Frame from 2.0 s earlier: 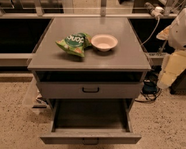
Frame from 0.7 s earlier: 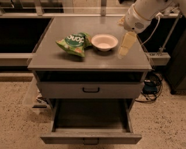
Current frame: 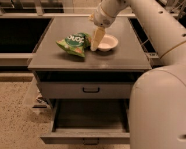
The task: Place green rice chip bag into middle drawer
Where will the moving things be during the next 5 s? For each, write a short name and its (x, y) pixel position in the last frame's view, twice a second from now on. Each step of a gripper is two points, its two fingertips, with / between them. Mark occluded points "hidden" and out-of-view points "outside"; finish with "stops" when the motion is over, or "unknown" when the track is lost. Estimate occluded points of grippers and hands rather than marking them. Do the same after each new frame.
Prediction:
green rice chip bag: (75, 44) (75, 44) (75, 46) (75, 46) (74, 47) (74, 47) (74, 47) (74, 45) (74, 46) (87, 50) (93, 54)
robot gripper: (93, 50)/(89, 19) (81, 51)/(77, 22) (77, 57)/(71, 32) (75, 56)/(70, 36) (73, 54)/(70, 40) (73, 53)/(70, 42) (72, 52)/(70, 42) (71, 48)/(69, 39) (70, 49)/(69, 38) (81, 53)/(81, 42) (85, 56)/(87, 45)

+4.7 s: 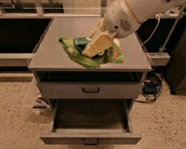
green rice chip bag: (92, 52) (93, 54) (94, 63) (107, 88) (113, 101) (115, 110) (118, 118) (118, 119) (115, 120) (112, 119) (110, 119)
robot gripper: (84, 54)/(85, 43) (86, 57)/(87, 45) (87, 65)/(89, 54) (100, 89)/(103, 78) (106, 102)/(109, 92) (108, 109)/(112, 101) (110, 117)/(115, 109) (111, 116)/(116, 110) (109, 116)/(113, 111) (105, 114)/(109, 111) (103, 115)/(107, 111)

